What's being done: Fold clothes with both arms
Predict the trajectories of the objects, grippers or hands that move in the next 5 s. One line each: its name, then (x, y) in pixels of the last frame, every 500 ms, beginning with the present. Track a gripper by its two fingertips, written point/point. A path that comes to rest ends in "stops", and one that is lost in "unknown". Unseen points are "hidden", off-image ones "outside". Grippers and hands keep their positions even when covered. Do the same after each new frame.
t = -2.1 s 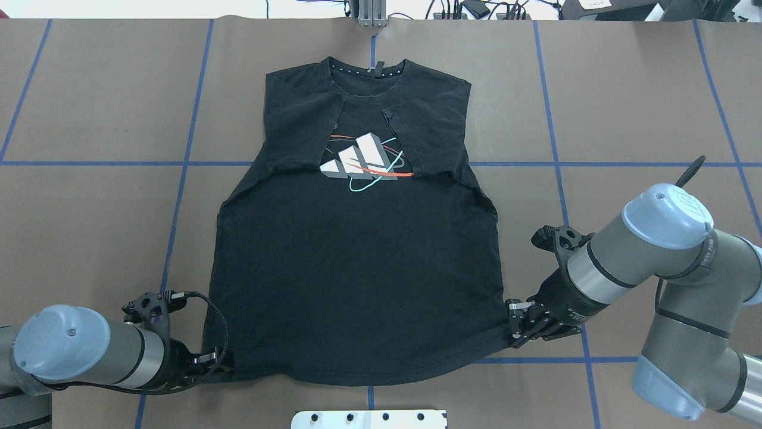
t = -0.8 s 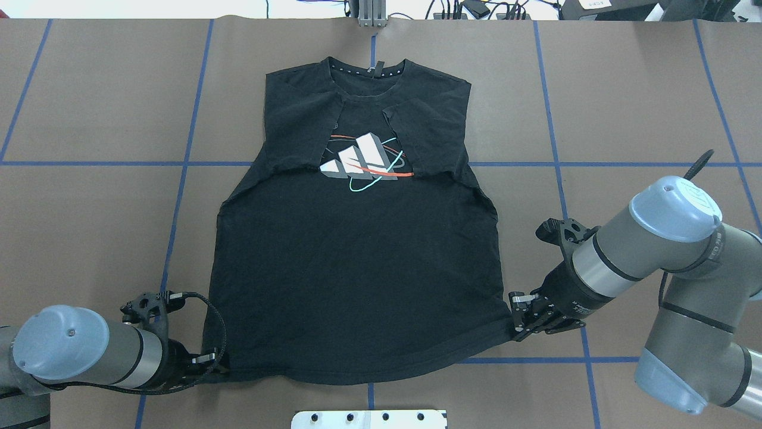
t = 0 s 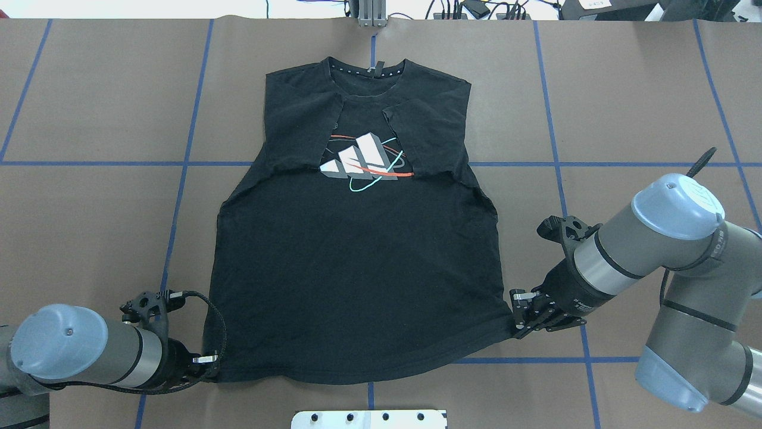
black T-shirt: (361, 236) (360, 238) (358, 251) (363, 280) (363, 280) (362, 259) (361, 234) (360, 209) (361, 196) (363, 187) (362, 180)
robot's left gripper: (211, 376)/(216, 375) (211, 377)/(212, 376) (189, 391)/(190, 391) (171, 425)/(172, 425) (192, 417)/(193, 416) (200, 315)/(201, 315) (183, 254)/(184, 254) (196, 199)/(197, 199) (204, 166)/(205, 165) (216, 147)/(216, 147) (208, 138)/(209, 138)
robot's right gripper: (513, 333)/(514, 334) (517, 330)/(518, 330) (532, 359)/(533, 359) (573, 398)/(574, 398) (572, 378)/(574, 379) (550, 313)/(552, 314) (546, 248)/(547, 248) (534, 191)/(535, 192) (519, 149)/(520, 150) (505, 105)/(506, 106) (512, 104)/(513, 104)

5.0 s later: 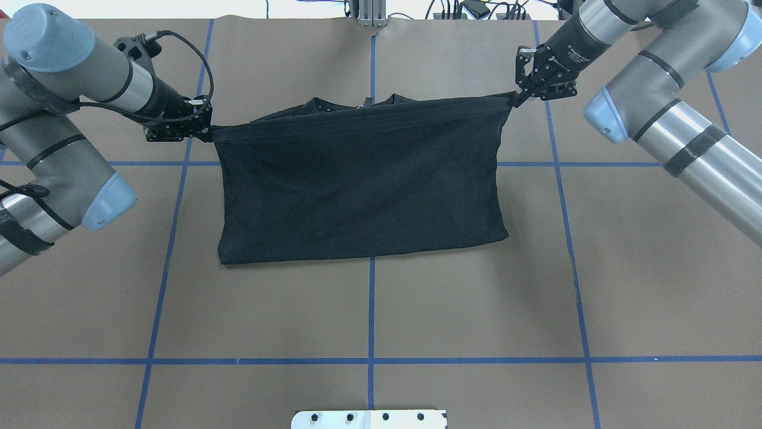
robot's left gripper: (208, 138)/(209, 138) (208, 126)/(209, 126) (217, 119)/(218, 118) (212, 116)/(213, 115) (210, 116)/(211, 115) (219, 110)/(220, 109) (222, 108)/(224, 107) (195, 105)/(232, 85) (182, 87)/(221, 65) (182, 82)/(222, 59) (183, 81)/(224, 57)
robot's right gripper: (512, 104)/(513, 104) (512, 103)/(513, 103) (500, 90)/(501, 91) (497, 84)/(498, 84) (500, 85)/(501, 85) (491, 81)/(492, 81) (485, 81)/(487, 82) (473, 71)/(506, 91) (465, 116)/(503, 135) (474, 184)/(512, 198) (471, 218)/(510, 230)

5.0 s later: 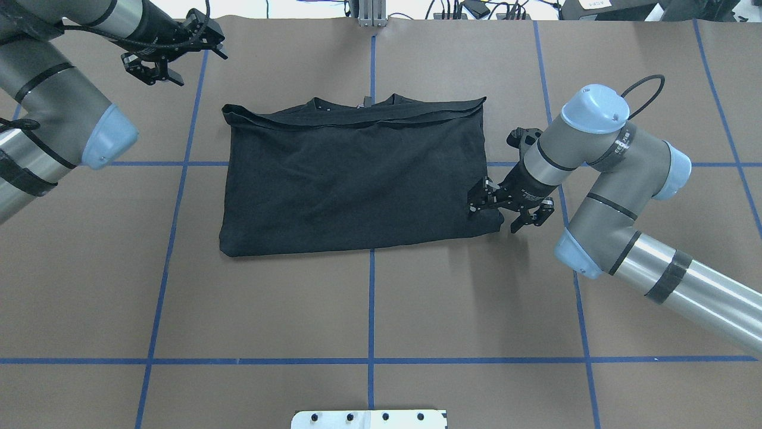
black T-shirt: (360, 176) (360, 176) (360, 178) (367, 198) (373, 223) (376, 252) (379, 281) stops
robot's left gripper: (183, 81)/(224, 57) (183, 80)/(223, 57) (183, 80)/(223, 56) (182, 79)/(222, 55) (181, 78)/(222, 53) (180, 77)/(222, 53) (186, 90)/(228, 66) (208, 162)/(250, 144) (208, 196)/(250, 181) (214, 220)/(255, 207) (206, 230)/(248, 218)
robot's right gripper: (472, 218)/(510, 229) (476, 220)/(503, 228) (493, 226)/(494, 226) (492, 261)/(493, 261) (453, 347)/(454, 347) (426, 411)/(428, 411) (417, 346)/(453, 357) (446, 232)/(492, 256) (453, 204)/(497, 230) stops

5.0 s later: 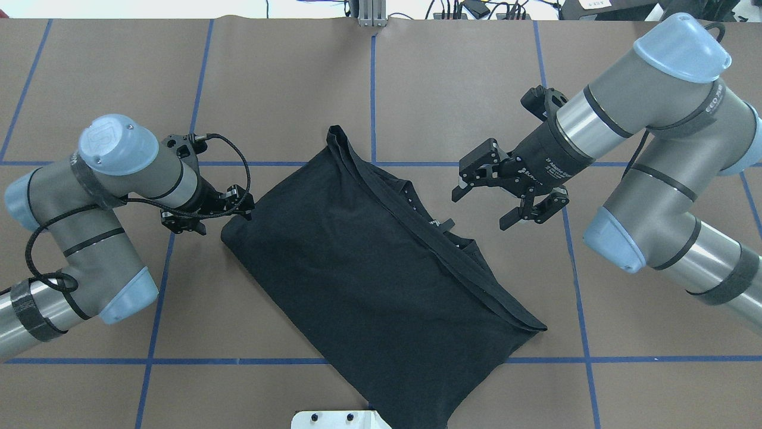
black T-shirt: (380, 284) (380, 284) (380, 284) (380, 284) (381, 284) (377, 279) (364, 257) (355, 238) (351, 215) (345, 206) (341, 201)
robot's left gripper: (206, 230)/(248, 217) (206, 239)/(246, 225) (217, 250)/(254, 236) (229, 249)/(251, 241) (242, 244)/(247, 243) (242, 234)/(243, 234) (237, 188)/(238, 188) (264, 136)/(265, 136) (283, 99)/(283, 99) (279, 88)/(280, 87) (268, 76)/(280, 70)
robot's right gripper: (454, 199)/(498, 225) (455, 198)/(498, 224) (457, 194)/(501, 220) (459, 191)/(502, 218) (461, 191)/(504, 217) (463, 190)/(506, 217) (467, 184)/(510, 212) (471, 181)/(513, 209) (476, 178)/(518, 206) (477, 176)/(519, 203) (462, 187)/(504, 210)

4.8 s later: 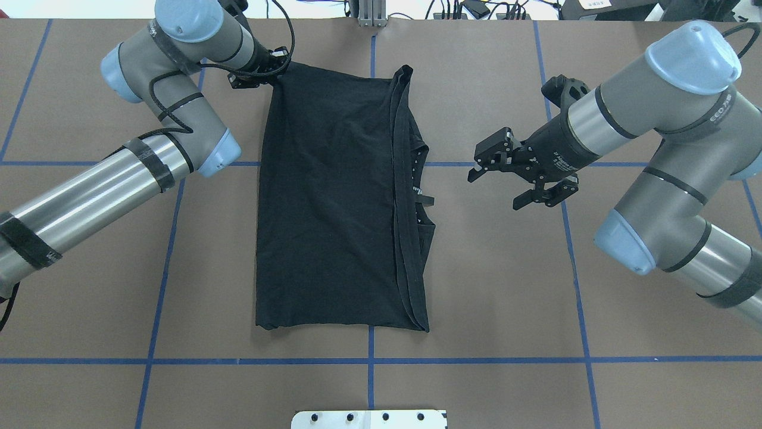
robot's left gripper: (275, 82)/(279, 81) (244, 58)/(277, 42) (214, 65)/(252, 49) (186, 85)/(224, 71) (182, 88)/(220, 75) stops
robot's right gripper: (470, 180)/(511, 205) (450, 203)/(492, 218) (425, 227)/(471, 227) (396, 241)/(442, 229) (385, 241)/(427, 227) (390, 247)/(430, 231) (391, 247)/(431, 231) (394, 245)/(434, 229) (398, 240)/(438, 224) (405, 237)/(445, 220) (401, 243)/(440, 226)

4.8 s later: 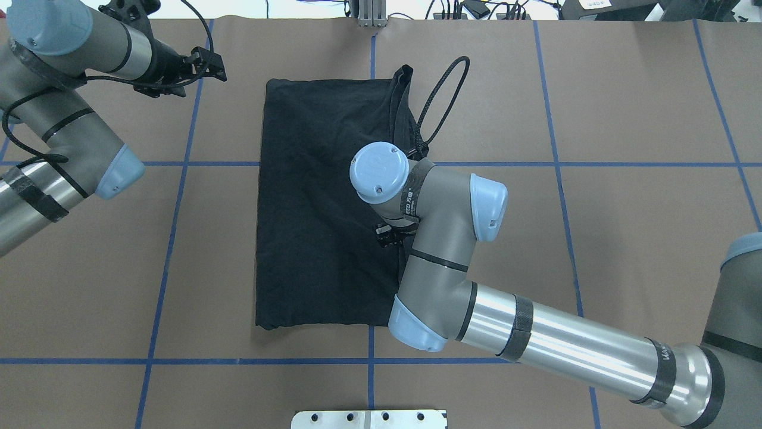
robot's right gripper: (403, 241)/(442, 224) (396, 244)/(435, 227) (396, 245)/(435, 228) (401, 238)/(441, 222) (409, 232)/(449, 216) (432, 236)/(472, 220) (459, 239)/(501, 221) (437, 247)/(480, 230) (409, 267)/(452, 248) (411, 273)/(453, 254) (418, 275)/(459, 257)

